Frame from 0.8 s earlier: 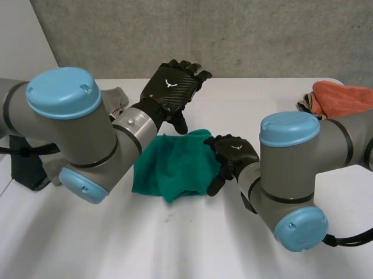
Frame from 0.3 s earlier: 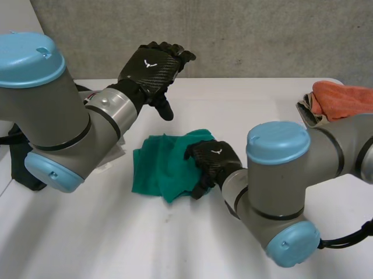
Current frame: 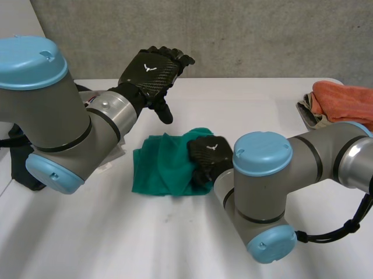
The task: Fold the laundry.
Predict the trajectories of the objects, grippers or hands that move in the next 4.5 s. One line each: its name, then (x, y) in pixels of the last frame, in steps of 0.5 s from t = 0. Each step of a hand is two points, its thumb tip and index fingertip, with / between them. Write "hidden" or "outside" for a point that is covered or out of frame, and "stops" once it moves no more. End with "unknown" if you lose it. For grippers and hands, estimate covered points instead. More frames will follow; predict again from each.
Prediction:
green towel: (177, 164) (214, 164) (235, 167) (229, 167) (234, 168) (235, 168) (233, 168) (228, 171) stops
left black robot hand: (168, 121)/(193, 62) (174, 141)/(196, 88) (160, 139)/(180, 85) (159, 123)/(178, 69) (191, 150)/(210, 99) (192, 152)/(213, 101) (179, 140)/(198, 88) (162, 135)/(179, 83) (193, 158)/(210, 111) (218, 176)/(237, 132)
right black robot hand: (195, 183)/(191, 162) (264, 163)/(272, 142) (272, 150)/(261, 127) (242, 156)/(217, 89) (272, 161)/(258, 110) (263, 164)/(255, 142) (246, 172)/(236, 149) (208, 185)/(195, 169) (237, 173)/(224, 141) (265, 162)/(252, 117)

